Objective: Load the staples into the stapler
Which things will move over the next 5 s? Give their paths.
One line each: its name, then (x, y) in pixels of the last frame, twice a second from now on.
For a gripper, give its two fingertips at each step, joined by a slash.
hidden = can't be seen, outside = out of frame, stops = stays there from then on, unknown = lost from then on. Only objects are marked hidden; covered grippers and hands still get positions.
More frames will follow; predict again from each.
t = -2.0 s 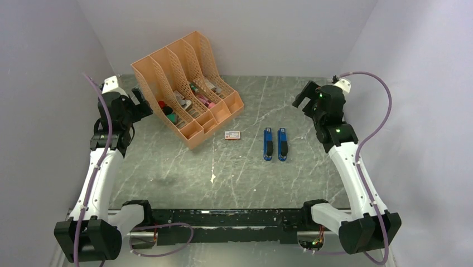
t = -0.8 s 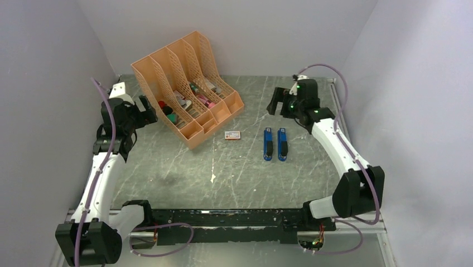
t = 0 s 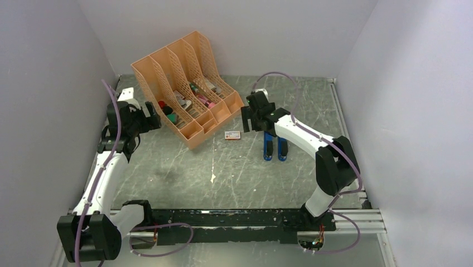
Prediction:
blue stapler: (268, 144) (268, 144) (268, 144) (266, 143) (253, 141) (229, 158) (227, 163) (225, 168) stops
robot's left gripper: (140, 121)/(160, 117) (141, 121)/(161, 118) (141, 122)/(161, 118) (140, 121)/(161, 117) (140, 110)/(161, 108) (151, 112)/(171, 115) (151, 113)/(171, 117) (151, 114)/(171, 117) (154, 113)/(173, 118) (169, 115)/(187, 123) (201, 119)/(210, 137)
robot's right gripper: (248, 127)/(267, 124) (261, 138)/(277, 139) (265, 145)/(274, 146) (266, 147)/(272, 147) (255, 146)/(260, 144) (235, 163)/(239, 158) (231, 169)/(234, 164) (230, 175)/(232, 169) (226, 172)/(231, 161) (229, 154)/(241, 142) (244, 150)/(263, 142)

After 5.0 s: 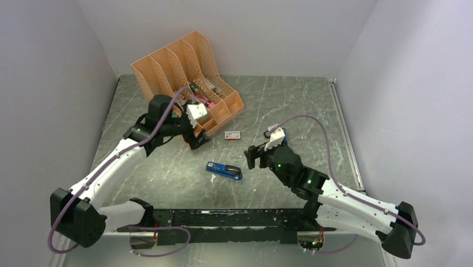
blue stapler: (224, 171) (224, 171) (224, 171) (224, 171) (226, 170) (229, 167) (229, 164) (228, 165) (227, 166) (224, 163) (221, 160)
robot's left gripper: (204, 120)/(212, 140) (230, 158)/(225, 178) (236, 160)/(231, 178) (238, 165)/(234, 177) (237, 169)/(235, 175) (240, 160)/(240, 166) (239, 156)/(239, 162) (236, 156)/(237, 162) (234, 156)/(235, 162) (230, 152)/(232, 158) (232, 147)/(234, 153)
robot's right gripper: (245, 150)/(264, 142) (257, 148)/(274, 142) (258, 151)/(273, 145) (259, 152)/(273, 147) (259, 152)/(274, 148) (254, 152)/(266, 154) (249, 157)/(259, 160) (248, 162)/(257, 165) (247, 164)/(256, 167) (242, 162)/(251, 164) (235, 162)/(244, 163)

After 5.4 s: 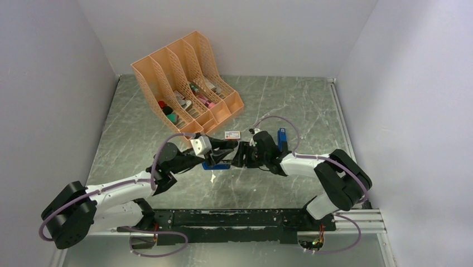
blue stapler: (219, 158) (220, 154) (222, 151) (224, 146) (225, 150) (222, 153) (219, 154) (218, 150) (217, 146) (216, 145) (213, 145)
robot's left gripper: (232, 143)/(234, 149) (230, 139)/(233, 145) (229, 137)/(231, 144) (227, 137)/(229, 144) (228, 142)/(231, 149) (230, 144)/(232, 151) (231, 141)/(233, 148) (231, 137)/(233, 143) (231, 133)/(233, 140) (232, 131)/(235, 139) (223, 132)/(226, 140)
robot's right gripper: (231, 163)/(241, 164) (230, 164)/(240, 164) (237, 163)/(248, 163) (248, 143)/(261, 145) (247, 133)/(257, 131) (237, 142)/(246, 141) (236, 155)/(245, 156) (228, 163)/(237, 163) (221, 163)/(230, 162) (216, 168)/(225, 167) (235, 147)/(248, 145)

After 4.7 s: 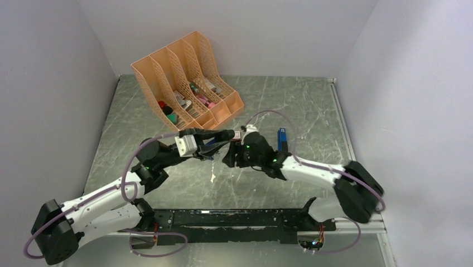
blue stapler: (216, 145) (215, 147) (217, 153) (219, 156) (221, 156) (222, 155) (227, 156) (231, 155) (225, 158) (216, 161) (211, 162)
robot's left gripper: (228, 132)/(230, 140) (225, 134)/(227, 142) (230, 146)/(231, 155) (231, 152)/(231, 161) (232, 151)/(231, 160) (232, 147)/(231, 156) (223, 135)/(225, 152) (216, 121)/(223, 142) (186, 100)/(204, 115) (179, 101)/(197, 113) (175, 102)/(193, 114)
robot's right gripper: (224, 160)/(234, 158) (238, 142)/(251, 133) (228, 168)/(230, 150) (220, 166)/(221, 151) (216, 163)/(217, 153) (216, 159)/(216, 158) (226, 160)/(227, 157) (232, 159)/(233, 157) (229, 162)/(229, 160) (215, 164)/(216, 162) (212, 165)/(213, 163)

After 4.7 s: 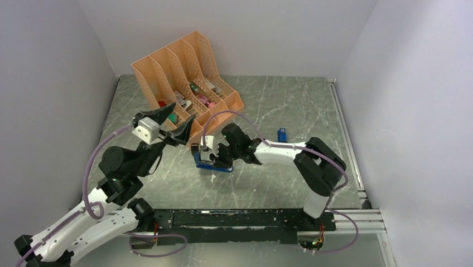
robot's left gripper: (176, 102)/(195, 114) (176, 103)/(194, 114) (179, 103)/(197, 114) (172, 124)/(190, 124) (176, 141)/(195, 138) (174, 143)/(191, 138) (177, 143)/(193, 140) (173, 146)/(184, 143) (167, 148)/(183, 144) (182, 156)/(196, 156) (184, 153)/(199, 155)

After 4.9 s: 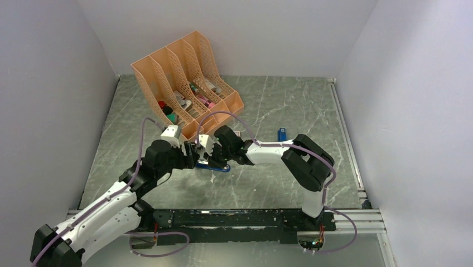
blue stapler: (209, 162) (206, 162) (202, 162) (198, 162) (193, 162) (190, 161) (193, 160) stops
robot's left gripper: (185, 153)/(199, 155) (168, 151)/(185, 148) (154, 157)/(172, 147) (153, 164)/(167, 151) (152, 155)/(165, 141) (136, 137)/(154, 124) (137, 137)/(155, 125) (139, 134)/(157, 123) (148, 128)/(168, 119) (155, 124)/(174, 117) (160, 119)/(179, 115)
robot's right gripper: (209, 166)/(209, 164) (209, 165)/(209, 163) (208, 166)/(209, 163) (208, 166)/(209, 163) (207, 165)/(208, 163) (203, 163)/(203, 161) (205, 163)/(206, 161) (207, 161)/(211, 153) (262, 133)/(272, 134) (280, 146)/(291, 149) (278, 146)/(284, 147)

